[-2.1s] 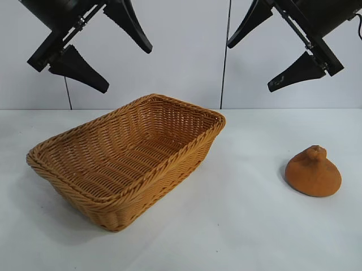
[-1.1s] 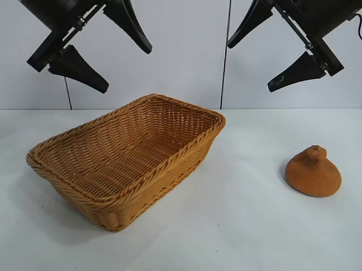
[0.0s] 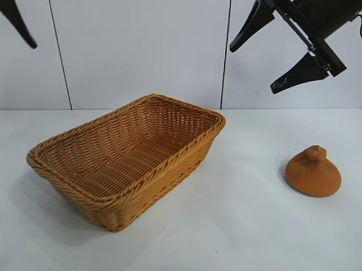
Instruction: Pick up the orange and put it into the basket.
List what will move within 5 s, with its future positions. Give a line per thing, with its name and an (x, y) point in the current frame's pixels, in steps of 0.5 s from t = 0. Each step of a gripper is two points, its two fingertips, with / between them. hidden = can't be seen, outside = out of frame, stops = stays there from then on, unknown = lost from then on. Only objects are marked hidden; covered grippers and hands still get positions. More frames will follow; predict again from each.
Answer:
woven wicker basket: (126, 160) (126, 160) (126, 160) (132, 156) (147, 144) (167, 151) (184, 162) (187, 170) stops
left gripper: (0, 78)/(35, 47) (6, 143)/(61, 112) (30, 210)/(81, 171) (45, 202)/(84, 175) (56, 158)/(78, 153) (73, 142)/(89, 147) (91, 150)/(109, 155) (84, 154)/(126, 150) (59, 94)/(107, 90) (0, 62)/(40, 60) (0, 80)/(16, 77)

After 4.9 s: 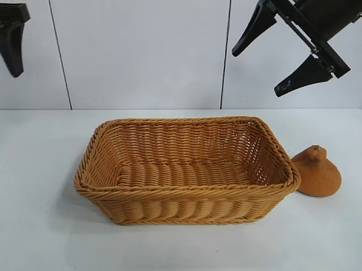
orange with knobbed top: (313, 172) (313, 172) (313, 172) (313, 172) (313, 172) (310, 129) (307, 78) (255, 57) (188, 88) (178, 164) (178, 169)
right gripper: (234, 54)/(276, 93) (235, 56)/(278, 94) (260, 52)/(308, 76) (298, 75)/(353, 83) (298, 129)/(354, 135) (297, 108)/(341, 109) (298, 71)/(327, 66) (247, 57)/(269, 48) (182, 89)/(202, 78) (166, 161)/(193, 151) (150, 122)/(206, 120)

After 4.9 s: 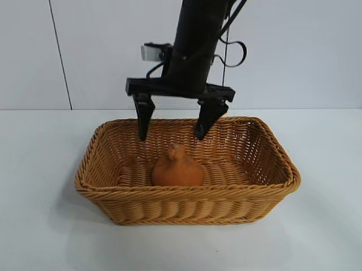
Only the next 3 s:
right gripper: (143, 140)/(199, 139) (172, 64)/(228, 62) (287, 75)/(343, 76) (304, 75)/(358, 77) outside outside outside

